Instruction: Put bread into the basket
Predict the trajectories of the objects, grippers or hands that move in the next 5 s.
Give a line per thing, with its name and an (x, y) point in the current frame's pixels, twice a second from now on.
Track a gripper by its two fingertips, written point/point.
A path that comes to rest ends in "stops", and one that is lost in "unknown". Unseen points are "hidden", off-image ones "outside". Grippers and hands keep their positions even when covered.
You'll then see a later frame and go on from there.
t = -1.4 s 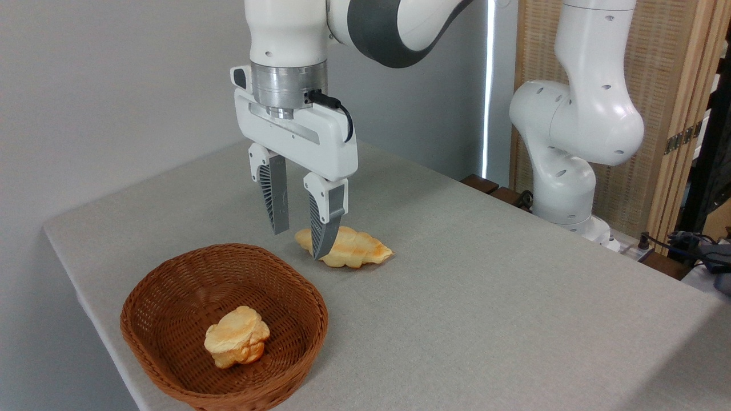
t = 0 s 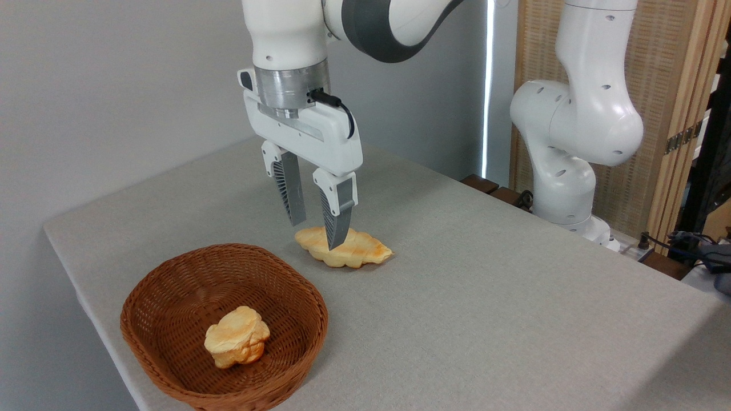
long twisted bread: (344, 247) (344, 247) (344, 247) (344, 247) (344, 247) (344, 247) (343, 247) (343, 246) (339, 243) (317, 223) (280, 208)
robot gripper: (332, 249)/(297, 225) (342, 255)/(328, 226) (348, 259)/(350, 227) (348, 260)/(358, 229) (348, 262)/(367, 230) (347, 266)/(369, 235) (346, 271)/(366, 239) (345, 264)/(359, 238) (340, 256)/(350, 233) (319, 235)/(327, 214) (287, 220)/(290, 200)

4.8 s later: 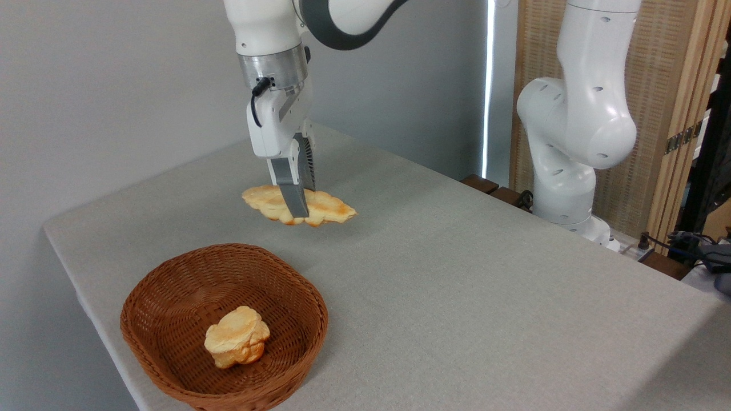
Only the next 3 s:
long twisted bread: (298, 205) (254, 211) (216, 220) (207, 240) (206, 259) (208, 293) (210, 312)
robot gripper: (302, 217)/(308, 198) (265, 225)/(263, 204) (234, 234)/(225, 213) (230, 255)/(214, 231) (230, 274)/(209, 245) (233, 281)/(206, 244) (263, 267)/(232, 232)

